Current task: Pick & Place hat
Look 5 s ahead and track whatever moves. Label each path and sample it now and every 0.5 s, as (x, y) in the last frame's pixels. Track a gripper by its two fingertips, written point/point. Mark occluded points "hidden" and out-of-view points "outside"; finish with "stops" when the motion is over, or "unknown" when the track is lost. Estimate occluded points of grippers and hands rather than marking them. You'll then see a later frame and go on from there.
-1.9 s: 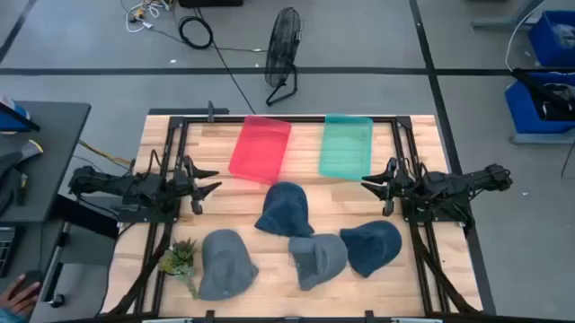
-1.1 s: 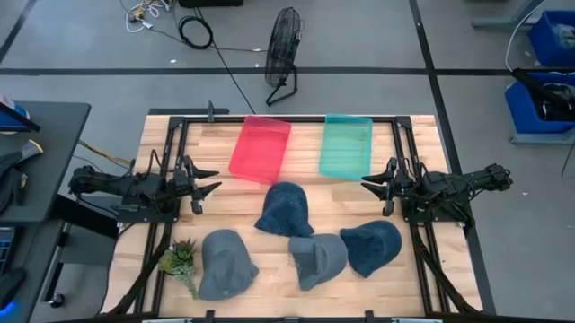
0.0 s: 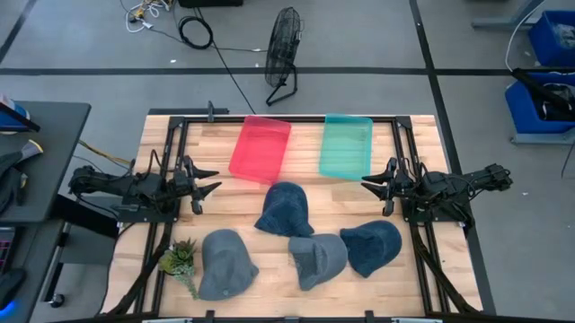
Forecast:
robot's left gripper: (219, 173)/(221, 183) (219, 173)/(221, 183) (219, 173)/(221, 183) (219, 173)/(221, 183) (219, 173)/(221, 183) (219, 173)/(221, 183) (219, 173)/(221, 182) (212, 165)/(214, 174) (221, 166)/(224, 176) (232, 150)/(237, 159) (231, 146)/(236, 155)
robot's right gripper: (361, 184)/(362, 178) (361, 184)/(362, 178) (361, 184)/(362, 178) (361, 184)/(362, 178) (361, 184)/(362, 178) (361, 184)/(362, 178) (361, 184)/(362, 178) (361, 185)/(361, 180) (368, 178)/(367, 173) (336, 203)/(337, 198) (357, 239)/(361, 234)

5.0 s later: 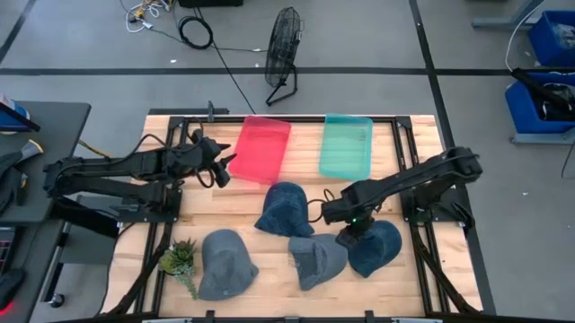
dark blue cap: (371, 247) (375, 247) (373, 240) (347, 208) (342, 152) (344, 135) (354, 144) stops
robot's right gripper: (357, 239)/(361, 234) (361, 238)/(369, 227) (370, 233)/(371, 233) (346, 207)/(346, 207) (340, 144)/(340, 144) (344, 129)/(344, 129) (349, 137)/(348, 136) (348, 137)/(346, 132) (302, 175)/(303, 171) (299, 199)/(301, 190) (289, 209)/(294, 199)

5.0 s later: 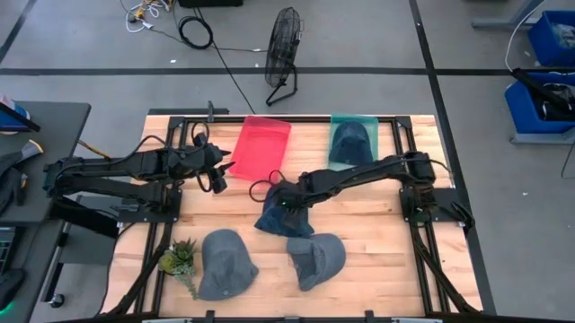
dark blue cap: (285, 211) (291, 206) (309, 188) (337, 161) (355, 143) stops
grey cap: (226, 266) (226, 266) (226, 266) (226, 266) (226, 266) (226, 266) (226, 266) (226, 266) (226, 266) (226, 266) (231, 245)
robot's left gripper: (231, 153)/(235, 163) (230, 154)/(234, 163) (230, 154)/(234, 163) (230, 154)/(234, 163) (230, 154)/(234, 163) (230, 154)/(234, 163) (231, 157)/(235, 166) (236, 201)/(234, 210) (229, 238)/(230, 247) (227, 251)/(228, 260) (225, 255)/(223, 265)
robot's right gripper: (289, 209)/(294, 199) (294, 207)/(295, 204) (336, 161)/(336, 160) (361, 134)/(361, 134) (367, 135)/(368, 134) (350, 143)/(355, 136) (335, 144)/(340, 138) (327, 163)/(331, 158) (324, 168)/(327, 162) stops

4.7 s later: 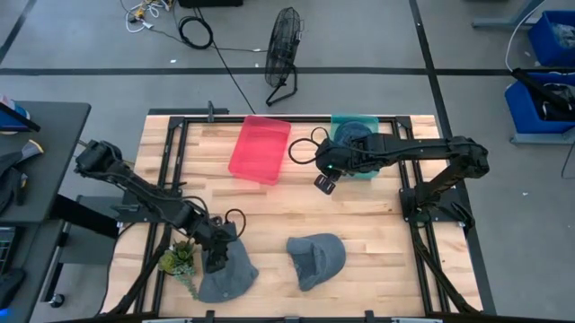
grey cap: (226, 266) (234, 232) (243, 199) (251, 165) (251, 159) (251, 152) (251, 148) (253, 148) (255, 149) (258, 151) (259, 152)
robot's left gripper: (226, 252)/(226, 261) (225, 255)/(224, 261) (231, 232)/(231, 232) (249, 161)/(249, 161) (253, 128)/(253, 128) (260, 143)/(260, 146) (261, 129)/(261, 138) (238, 128)/(241, 137) (231, 141)/(235, 145) (245, 150)/(245, 150) (245, 152)/(247, 157)
robot's right gripper: (323, 168)/(326, 162) (322, 168)/(326, 162) (321, 167)/(325, 162) (321, 167)/(325, 162) (321, 167)/(324, 161) (320, 165)/(324, 159) (320, 166)/(324, 160) (321, 185)/(324, 179) (321, 198)/(324, 191) stops

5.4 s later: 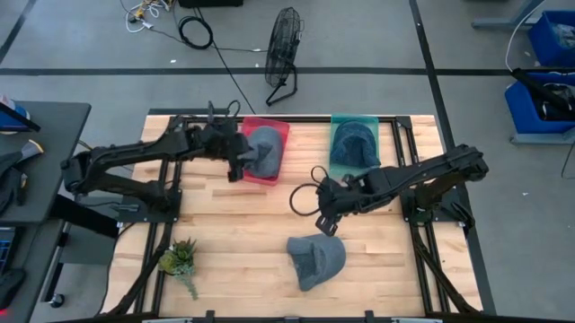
grey cap: (316, 260) (316, 260) (318, 262) (318, 261) (315, 252) (311, 242) (304, 234) (298, 227) (296, 225) (292, 223) (284, 217)
robot's left gripper: (254, 151)/(255, 161) (266, 200)/(263, 210) (263, 191)/(261, 201) (263, 191)/(261, 201) (263, 194)/(261, 204) (276, 209)/(274, 220) (286, 200)/(286, 210) (288, 200)/(288, 211) (287, 208)/(287, 218) (285, 210)/(285, 214) (283, 208)/(283, 209)
robot's right gripper: (322, 211)/(325, 205) (330, 227)/(334, 221) (319, 253)/(324, 248) (317, 256)/(323, 248) (324, 247)/(324, 247) (311, 226)/(311, 226) (302, 215)/(302, 215) (300, 215)/(300, 215) (298, 214)/(298, 214) (294, 213)/(294, 213) (297, 210)/(298, 208)

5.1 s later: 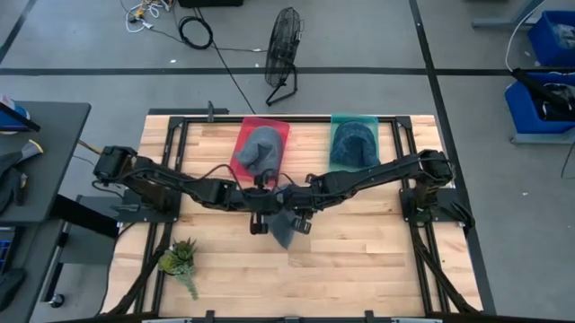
grey cap: (282, 216) (273, 187) (263, 157) stops
robot's left gripper: (282, 205)/(282, 205) (264, 152)/(264, 152) (257, 143)/(257, 143) (255, 141)/(258, 146) (225, 123)/(230, 131) (184, 140)/(186, 149) (215, 150)/(216, 158) (221, 157)/(222, 165) (224, 160)/(225, 167) (225, 170)/(225, 178) (217, 175)/(216, 184)
robot's right gripper: (297, 210)/(298, 206) (319, 190)/(322, 180) (331, 168)/(333, 162) (343, 145)/(346, 140) (364, 139)/(367, 134) (356, 176)/(357, 171) (354, 200)/(354, 195) (358, 198)/(358, 193) (358, 192)/(358, 187) stops

